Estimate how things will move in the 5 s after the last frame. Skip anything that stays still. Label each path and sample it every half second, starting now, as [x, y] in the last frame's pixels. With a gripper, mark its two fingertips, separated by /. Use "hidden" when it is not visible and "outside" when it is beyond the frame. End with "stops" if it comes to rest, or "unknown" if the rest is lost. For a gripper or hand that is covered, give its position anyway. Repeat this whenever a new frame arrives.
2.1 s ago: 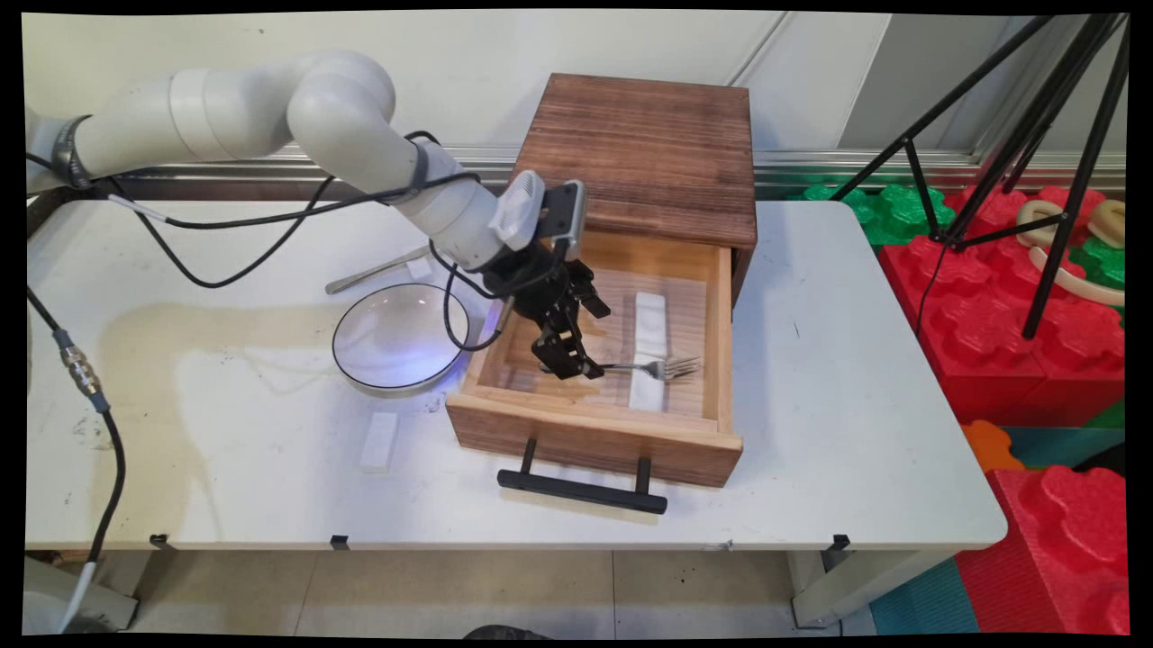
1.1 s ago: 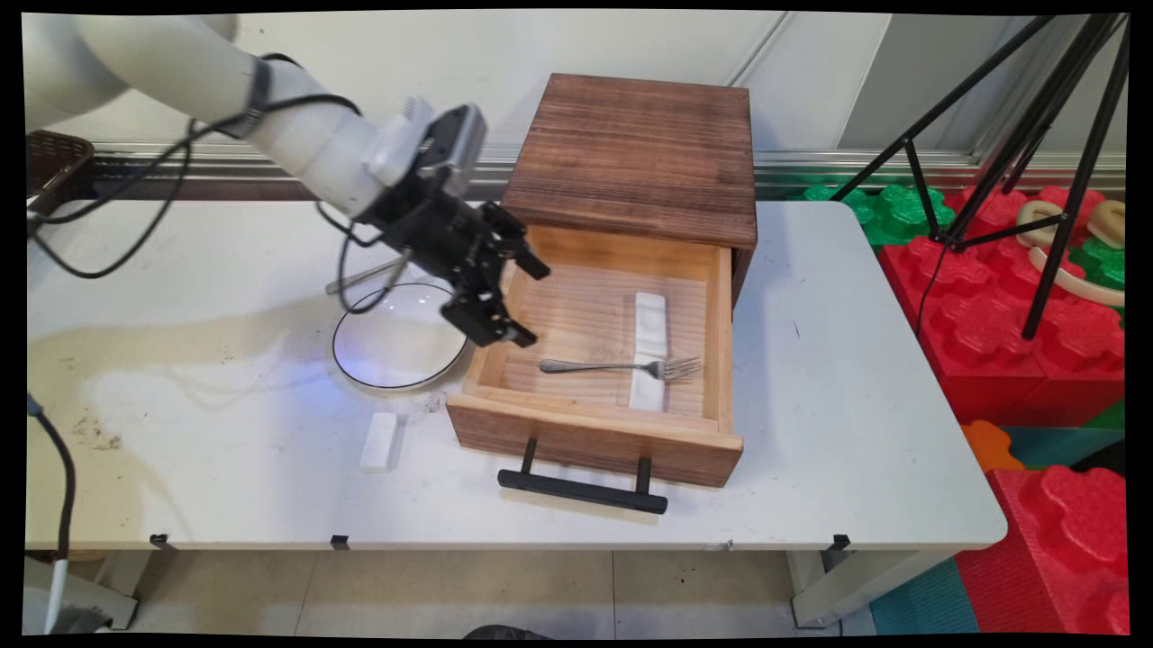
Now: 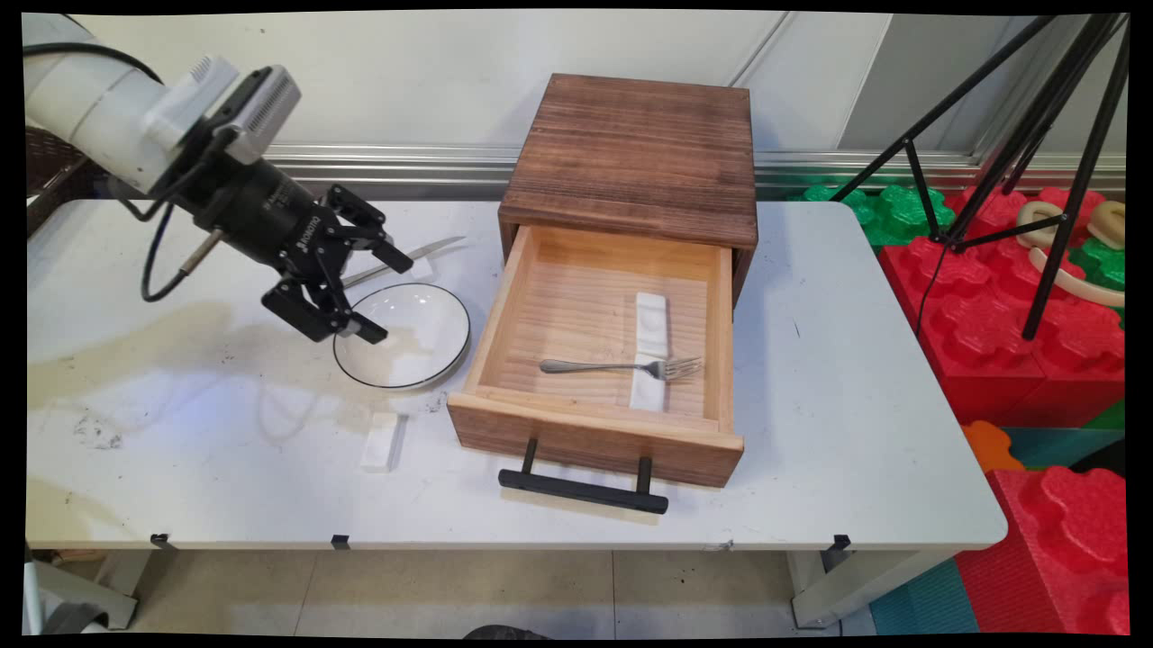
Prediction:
black robot gripper: [380, 337]/[405, 265] [363, 316]/[384, 248] [357, 287]/[368, 226] [358, 267]/[358, 213] [361, 261]/[355, 211] [369, 268]/[362, 220] [377, 275]/[370, 230] [383, 277]/[377, 241] [388, 272]/[384, 255] [386, 263]/[382, 252] [381, 254]/[377, 243]

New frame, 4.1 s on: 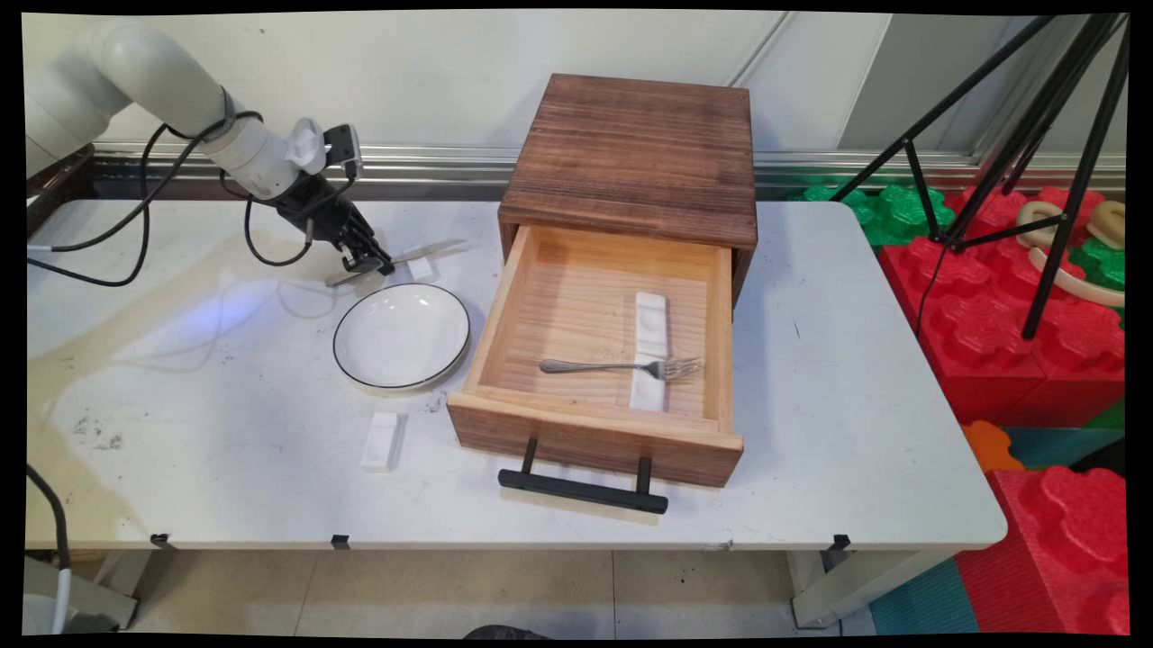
silver table knife: [396, 259] [391, 251] [386, 242] [382, 233] [389, 218] [397, 202] [419, 190] [486, 186] [557, 203] [602, 238] [613, 265]
black robot gripper: [389, 270]/[386, 259] [384, 261]/[381, 250] [379, 252]/[376, 241] [375, 242]/[372, 231] [382, 228]/[379, 216] [388, 214]/[387, 200] [408, 203]/[409, 189] [468, 202]/[469, 188] [538, 219]/[538, 204] [584, 252]/[584, 238] [597, 277]/[597, 264]

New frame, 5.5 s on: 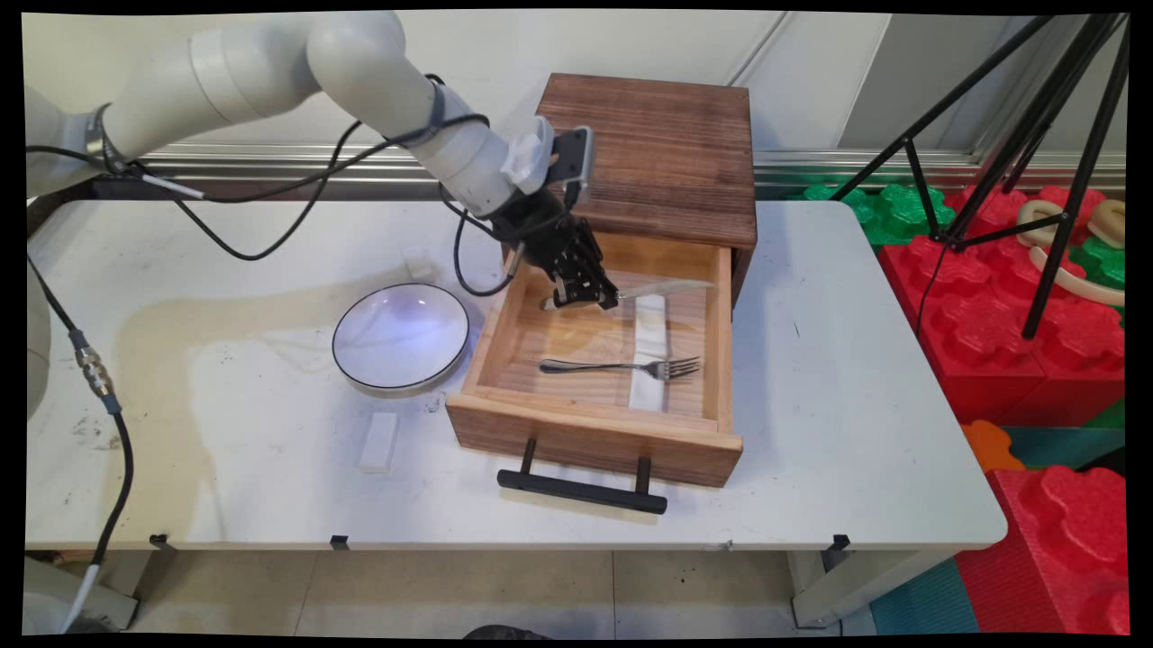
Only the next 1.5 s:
silver table knife: [625, 293] [618, 304] [609, 310] [616, 316]
black robot gripper: [611, 304]/[611, 292] [605, 312]/[605, 302] [596, 317]/[596, 306] [598, 337]/[600, 299]

